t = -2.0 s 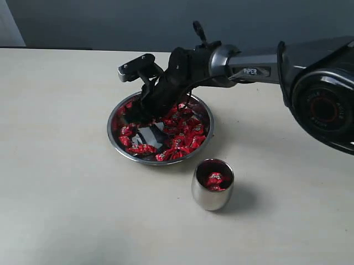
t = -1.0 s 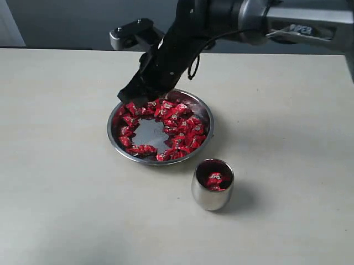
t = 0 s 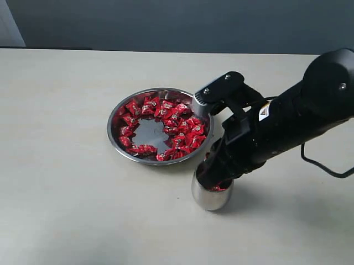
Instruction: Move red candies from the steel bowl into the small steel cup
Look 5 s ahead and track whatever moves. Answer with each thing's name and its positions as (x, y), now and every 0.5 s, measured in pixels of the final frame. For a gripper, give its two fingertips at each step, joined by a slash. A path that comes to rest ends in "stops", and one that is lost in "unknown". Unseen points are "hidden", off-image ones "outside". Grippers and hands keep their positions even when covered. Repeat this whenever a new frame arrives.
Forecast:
robot's right gripper: (204, 169)/(213, 161) (198, 162)/(211, 151) (157, 95)/(178, 83) (159, 105)/(177, 97) (174, 110)/(192, 104) (174, 111)/(190, 105) (174, 110)/(190, 105) (175, 117)/(191, 111) (180, 105)/(180, 105) (163, 123)/(177, 117) (159, 134)/(174, 127)

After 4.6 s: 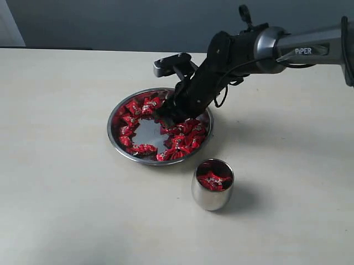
red wrapped candy: (169, 130) (167, 126) hidden hidden hidden hidden hidden hidden (214, 176) stops
robot's right gripper: (163, 125)/(177, 118) (162, 136)/(174, 130) (161, 114)/(168, 111) (166, 122)/(174, 117) (198, 160)/(206, 155) (205, 171)/(213, 165) (209, 168)/(217, 162) (209, 168)/(217, 162) (200, 164)/(216, 154) (190, 144)/(207, 136) (169, 74)/(187, 68)

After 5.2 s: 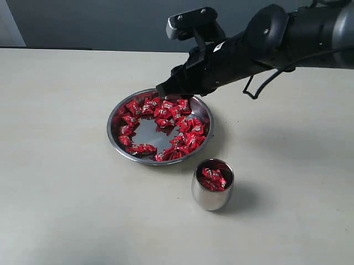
robot's right gripper: (166, 88)/(183, 82) (151, 115)/(165, 107) (156, 131)/(168, 122) (161, 126)/(161, 125) (151, 118)/(164, 111) (151, 122)/(164, 115) (151, 124)/(164, 117) (150, 121)/(163, 114) (151, 125)/(164, 119) (153, 129)/(160, 126) (157, 110)/(165, 106)

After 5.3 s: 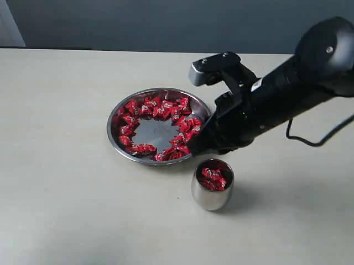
red wrapped candy: (184, 126) (184, 126) (184, 126) (184, 126) (184, 126) (184, 126) (184, 126) hidden hidden (219, 155) (215, 179)
robot's right gripper: (190, 148)/(198, 143) (204, 174)/(212, 169) (208, 178)/(220, 168) (194, 144)/(209, 136) (168, 109)/(182, 102) (163, 135)/(174, 127) (176, 128)/(187, 119) (176, 128)/(185, 122) (170, 105)/(176, 102) (206, 150)/(213, 146) (202, 168)/(213, 161)

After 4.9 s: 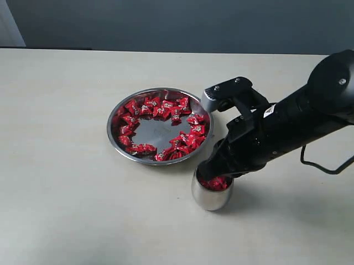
red wrapped candy: (176, 113) (176, 113) (176, 113) hidden hidden (176, 113) (177, 114) (179, 115) hidden hidden (172, 95)
robot's right gripper: (204, 170)/(211, 165) (196, 140)/(212, 133) (176, 99)/(193, 93) (162, 124)/(176, 117) (165, 125)/(179, 117) (165, 109)/(179, 102) (161, 112)/(174, 105) (165, 114)/(179, 110) (172, 115)/(186, 109) (176, 120)/(182, 118) (178, 108)/(178, 108)

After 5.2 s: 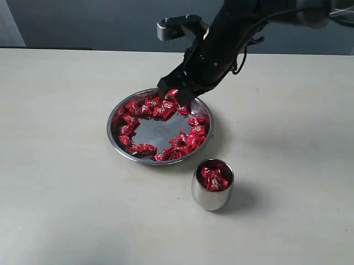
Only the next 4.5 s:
red wrapped candy: (172, 95) hidden hidden hidden (223, 179) stops
robot's right gripper: (177, 103)/(178, 103) (214, 147)/(215, 146) (220, 170)/(221, 170) (217, 181)/(224, 177) (215, 177)/(225, 171) (216, 137)/(223, 133) (219, 77)/(219, 77) (228, 93)/(228, 93) outside outside

